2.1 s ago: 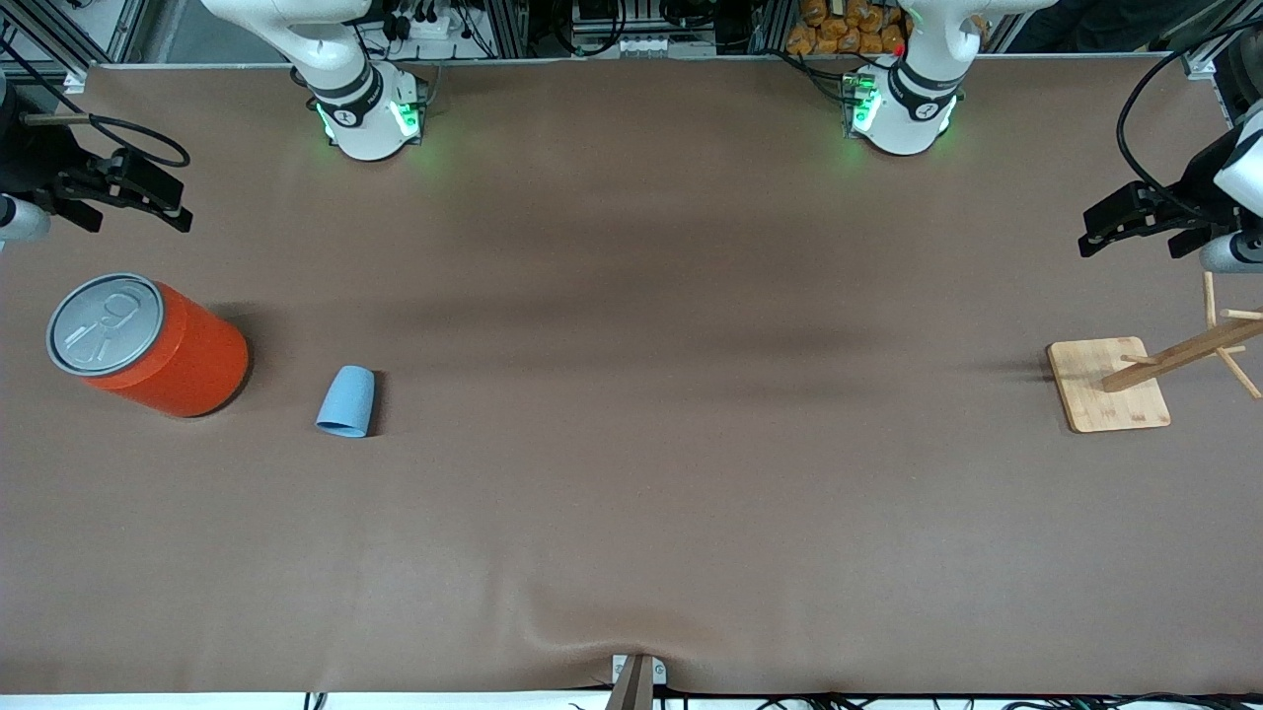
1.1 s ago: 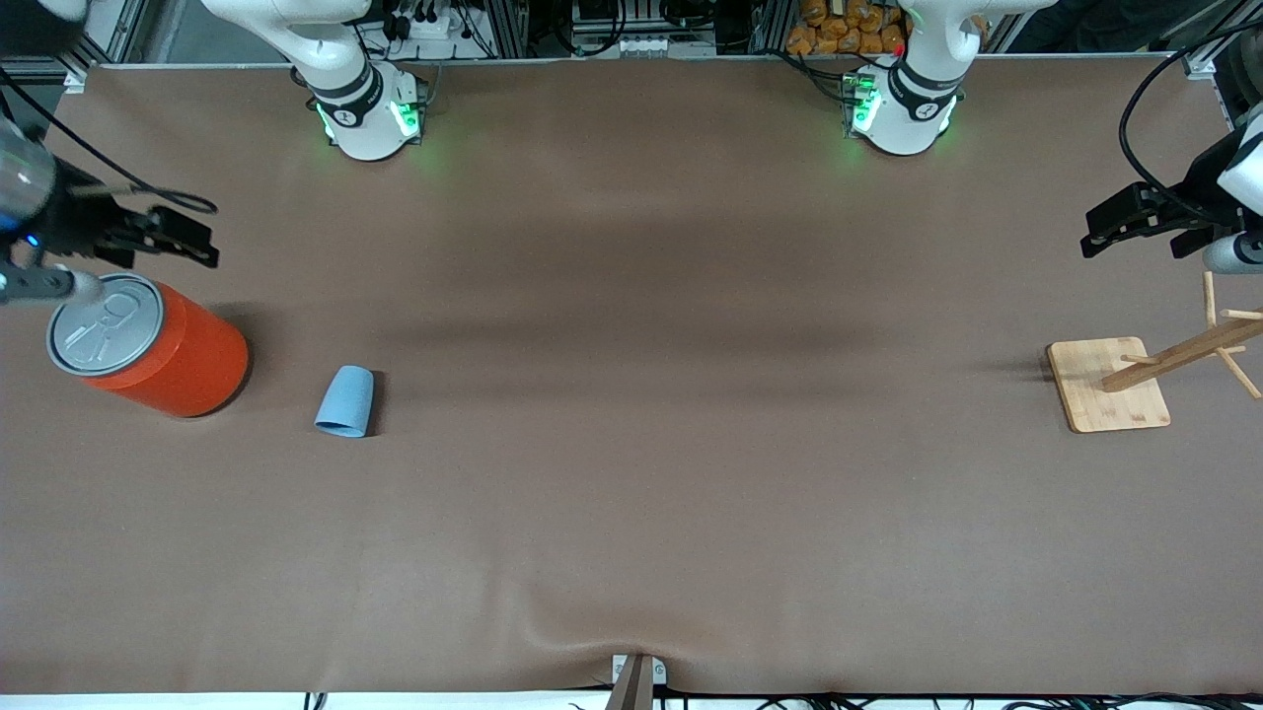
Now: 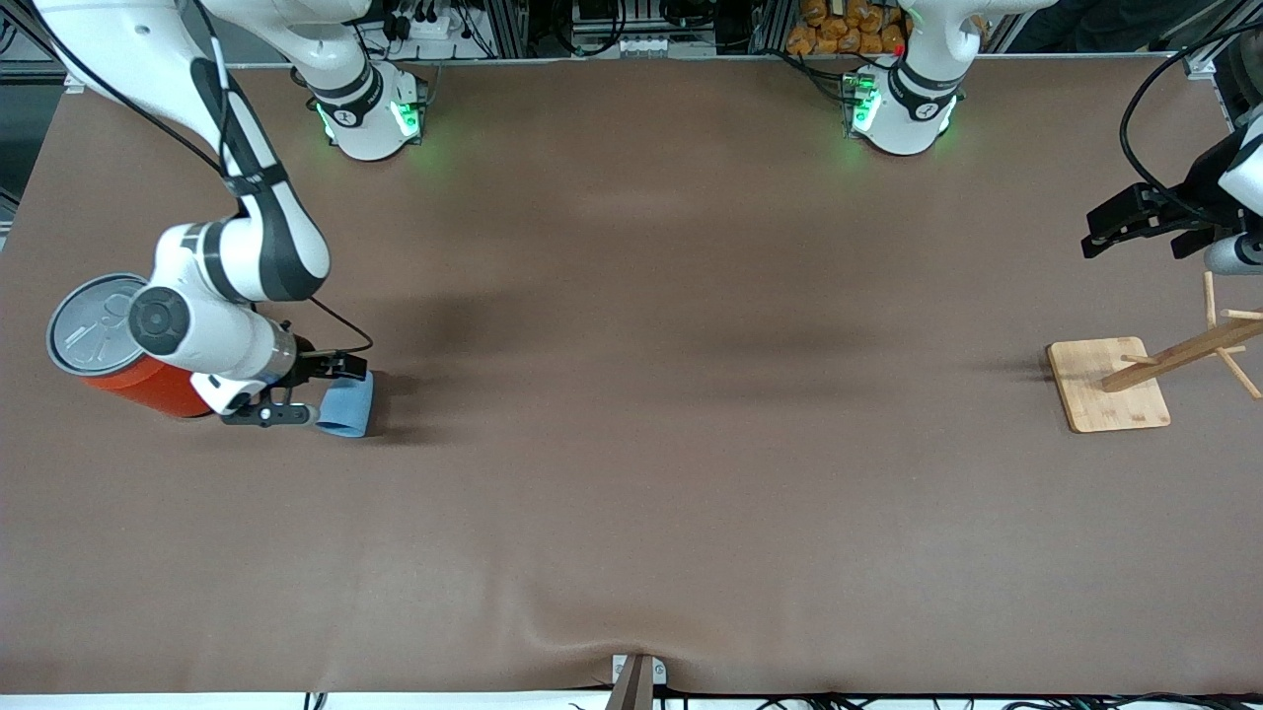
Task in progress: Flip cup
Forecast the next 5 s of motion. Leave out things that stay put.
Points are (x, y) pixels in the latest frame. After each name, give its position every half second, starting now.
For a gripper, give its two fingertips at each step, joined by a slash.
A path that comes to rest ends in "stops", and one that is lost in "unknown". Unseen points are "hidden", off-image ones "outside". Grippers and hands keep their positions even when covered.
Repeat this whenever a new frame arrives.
light blue cup: (347, 402) (351, 406) (354, 409) (435, 405) (562, 398) (633, 384) (662, 365) (685, 349) (687, 352) (686, 358) (685, 364)
robot's left gripper: (1087, 252)/(1170, 252) (1085, 252)/(1167, 252) (1086, 252)/(1169, 252) (1086, 252)/(1168, 252) (1087, 252)/(1170, 251) (1091, 253)/(1174, 253) (1103, 262)/(1181, 261) (1068, 284)/(1127, 284) (908, 328)/(961, 330) (838, 371)/(879, 362) (759, 408)/(794, 387)
robot's right gripper: (305, 376)/(357, 375) (318, 388)/(369, 382) (332, 393)/(376, 388) (354, 413)/(394, 403) (523, 403)/(559, 374) (622, 388)/(636, 350) (661, 374)/(664, 339) (672, 370)/(673, 336) (672, 376)/(673, 332) (676, 380)/(678, 336) (658, 345)/(666, 296)

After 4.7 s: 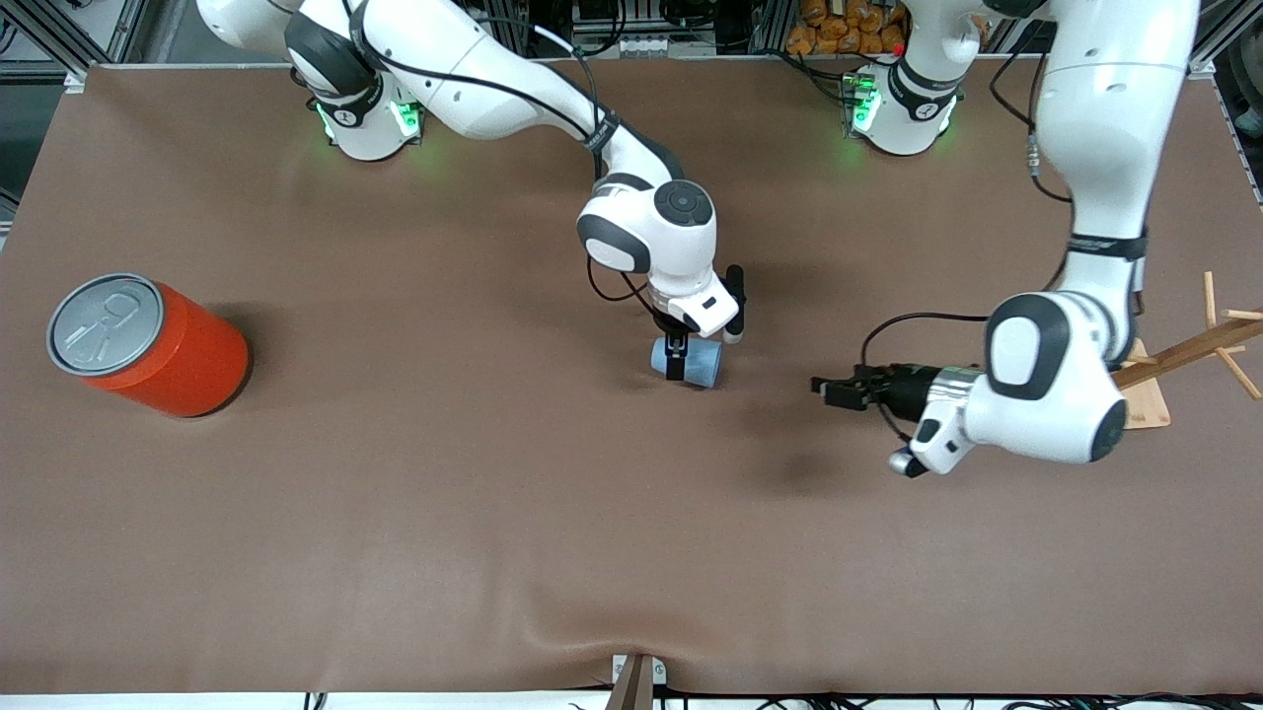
light blue cup: (685, 361) (685, 366) (685, 364) (683, 362) (683, 341) (698, 332) (777, 369) (883, 423) hidden hidden hidden
robot's left gripper: (812, 384)/(852, 371) (740, 411)/(775, 390) (685, 403)/(723, 383) (669, 389)/(707, 368) (668, 364)/(685, 354) (684, 353)/(688, 351) (778, 395)/(782, 393) (881, 456)/(886, 453) (906, 472)/(910, 469) (920, 479)/(923, 475) (909, 489)/(928, 468)
robot's right gripper: (674, 378)/(676, 333) (629, 349)/(645, 297) (434, 447)/(479, 392) (261, 438)/(329, 391) (134, 297)/(202, 307) (121, 239)/(192, 253) (93, 244)/(174, 246) (73, 234)/(154, 233) (61, 230)/(145, 227) stops

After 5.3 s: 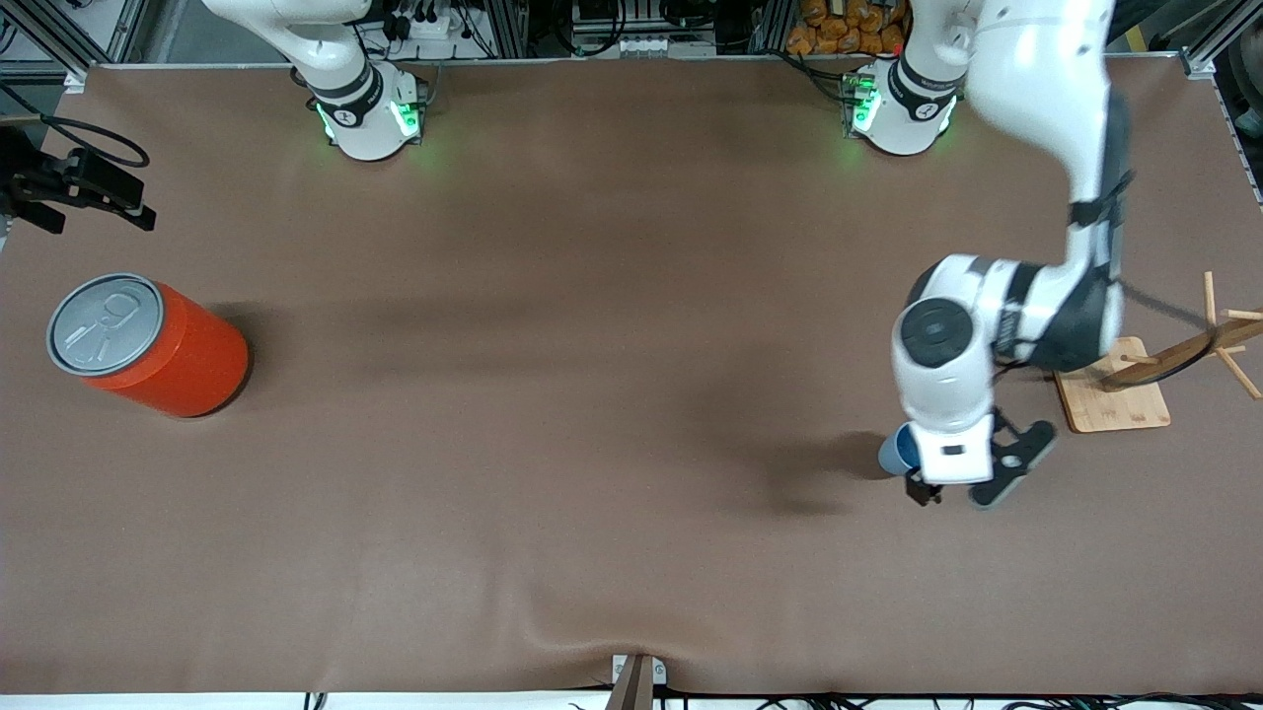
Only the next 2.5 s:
robot's left gripper: (935, 497)/(976, 455) (1021, 443)/(1080, 406) (1027, 372)/(1097, 349) (1024, 309)/(1103, 298) (1034, 274)/(1115, 270) (1051, 253)/(1134, 249)

